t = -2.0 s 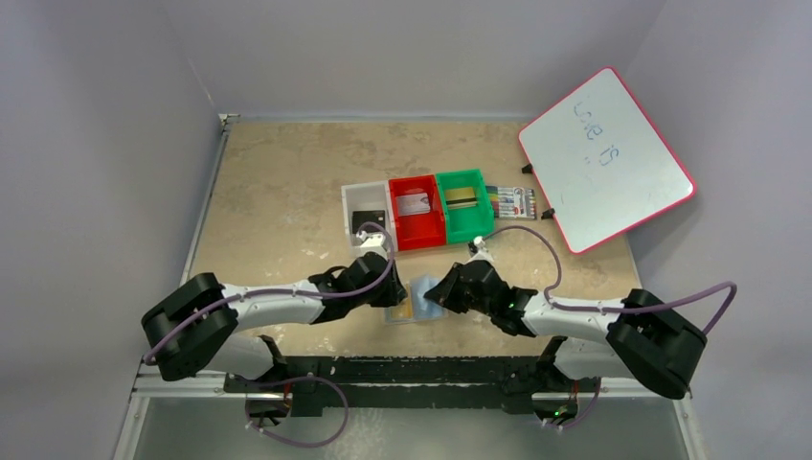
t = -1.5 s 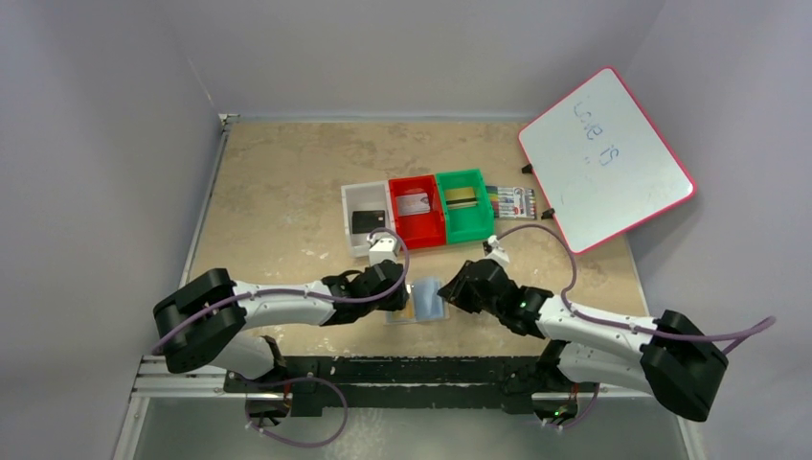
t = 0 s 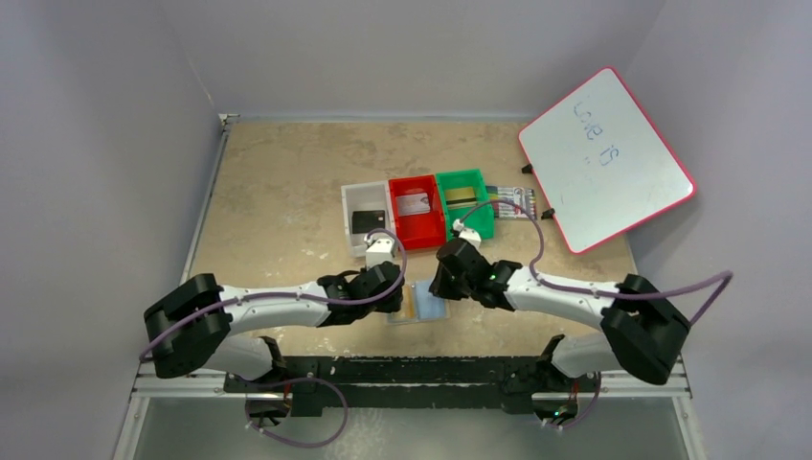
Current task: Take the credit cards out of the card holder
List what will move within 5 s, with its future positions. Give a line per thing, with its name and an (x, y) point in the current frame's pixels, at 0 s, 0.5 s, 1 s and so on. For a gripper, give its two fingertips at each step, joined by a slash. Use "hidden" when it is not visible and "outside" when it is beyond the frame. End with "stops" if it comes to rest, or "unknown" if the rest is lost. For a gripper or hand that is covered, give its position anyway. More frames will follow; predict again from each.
robot's left gripper: (392, 295)/(401, 296) (391, 294)/(402, 295) (388, 291)/(400, 291) (356, 277)/(380, 272) (324, 278)/(357, 264) (363, 295)/(385, 292) (381, 298)/(398, 296) (387, 301)/(398, 301) (387, 301)/(394, 300) stops
robot's right gripper: (431, 287)/(434, 288) (420, 284)/(424, 284) (422, 278)/(429, 278) (407, 262)/(433, 263) (407, 279)/(431, 282) (403, 294)/(418, 296) (403, 295)/(411, 296) (403, 297)/(410, 298) (407, 295)/(408, 295) (410, 294)/(410, 294) (417, 292)/(417, 292)

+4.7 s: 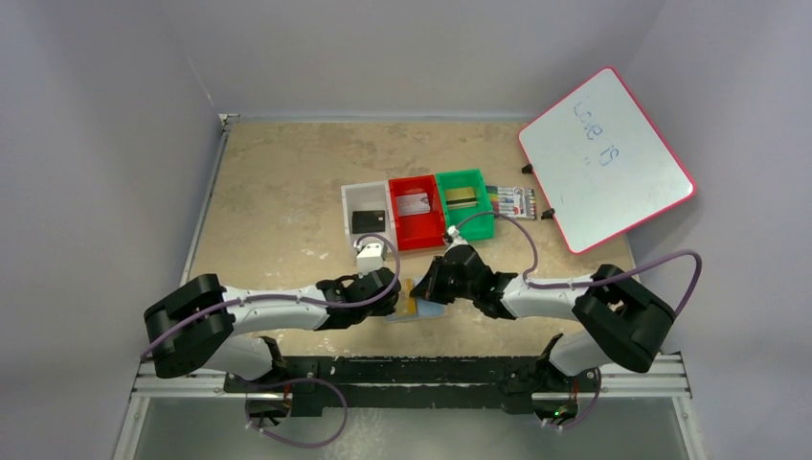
gold credit card: (406, 297) (409, 297) (412, 297) (419, 292) (438, 276) (444, 256) (423, 230) (405, 221) (401, 217) (424, 193) (438, 207)
white, red and green bin set: (417, 212) (417, 212) (417, 212) (417, 212) (417, 212) (417, 212) (417, 212) (412, 213) (405, 214) stops
robot's left gripper: (386, 299)/(392, 299) (386, 299)/(392, 299) (390, 299)/(396, 300) (391, 299)/(396, 300) (389, 298)/(394, 299) (377, 284)/(395, 284) (353, 282)/(377, 279) (343, 284)/(367, 281) stops
robot's right gripper: (412, 292)/(412, 292) (419, 291)/(419, 291) (417, 293)/(418, 293) (417, 291)/(417, 291) (445, 274)/(445, 274) (454, 252)/(454, 252) (424, 218)/(424, 218) (403, 217)/(403, 217) (391, 222)/(391, 222) (423, 191)/(423, 191) (450, 196)/(450, 196)

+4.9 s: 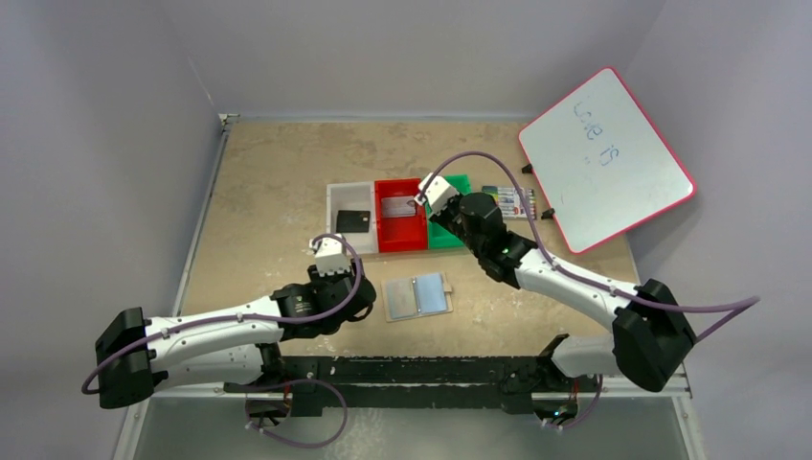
robot's right gripper: (443, 197)/(443, 197) (447, 204)/(447, 204) (447, 204)/(447, 204) (445, 196)/(445, 196) (443, 195)/(443, 195) (443, 198)/(443, 197) (443, 199)/(444, 197) (443, 204)/(444, 198) (443, 198)/(444, 195) (441, 198)/(441, 198) (443, 222)/(443, 222)

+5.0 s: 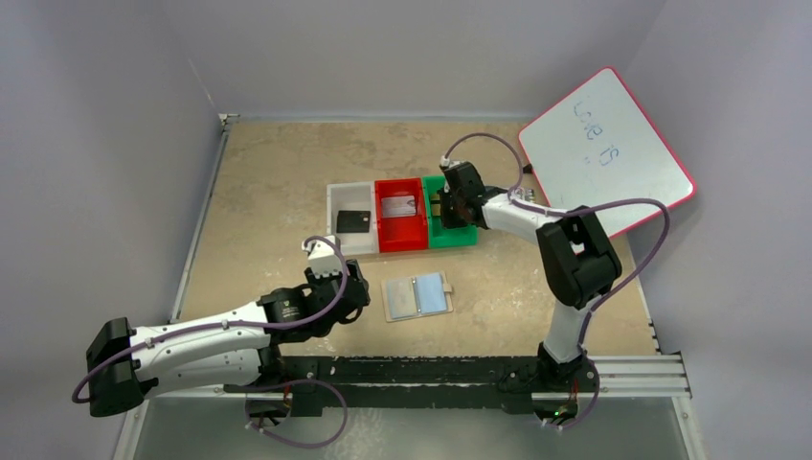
robot's left gripper: (342, 286)/(366, 283) (342, 286)/(366, 283) (342, 287)/(365, 283) (342, 287)/(365, 283) (342, 286)/(365, 283) (335, 283)/(359, 277) (328, 283)/(352, 276) stops
robot's right gripper: (443, 223)/(443, 223) (445, 217)/(445, 217) (445, 212)/(445, 212) (445, 208)/(448, 207) (444, 193)/(475, 191) (408, 264)/(430, 260) (391, 296)/(411, 290) (391, 299)/(405, 294) stops

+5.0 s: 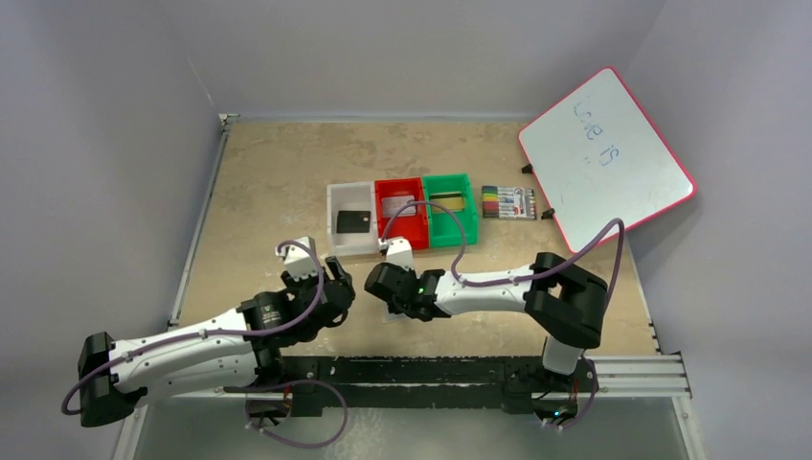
robot's left gripper: (323, 283)/(349, 276) (327, 284)/(353, 277) (348, 281)/(374, 275) (333, 278)/(358, 270) (323, 280)/(347, 272) (324, 282)/(349, 273) (329, 282)/(354, 274) (329, 281)/(354, 273) (326, 282)/(351, 273) (327, 284)/(352, 275) (348, 282)/(373, 275)

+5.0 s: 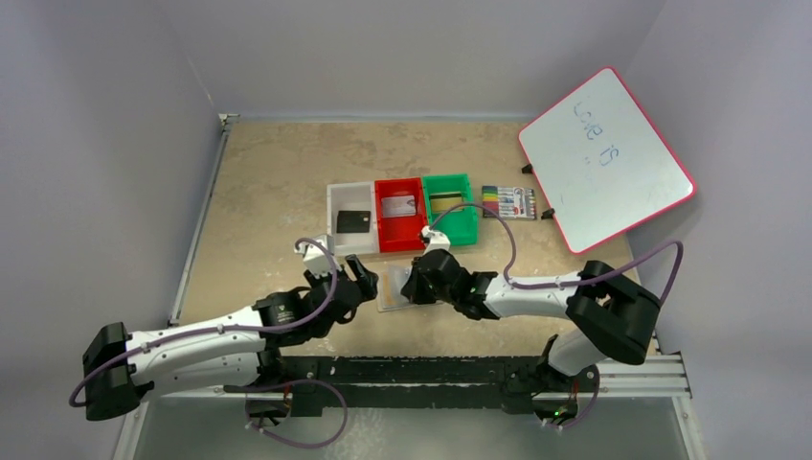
robot's left gripper: (349, 282)/(375, 275) (379, 282)/(405, 275) (387, 284)/(410, 277) (405, 279)/(423, 274) (430, 281)/(446, 277) (427, 277)/(446, 274) (385, 276)/(407, 272) (376, 285)/(396, 281) (383, 290)/(400, 288) (387, 294)/(396, 293) (388, 293)/(393, 293)
robot's right gripper: (402, 290)/(402, 290) (405, 290)/(405, 290) (408, 290)/(408, 290) (417, 287)/(423, 288) (455, 282)/(462, 285) (450, 273)/(458, 277) (424, 280)/(432, 280) (405, 284)/(410, 284) stops

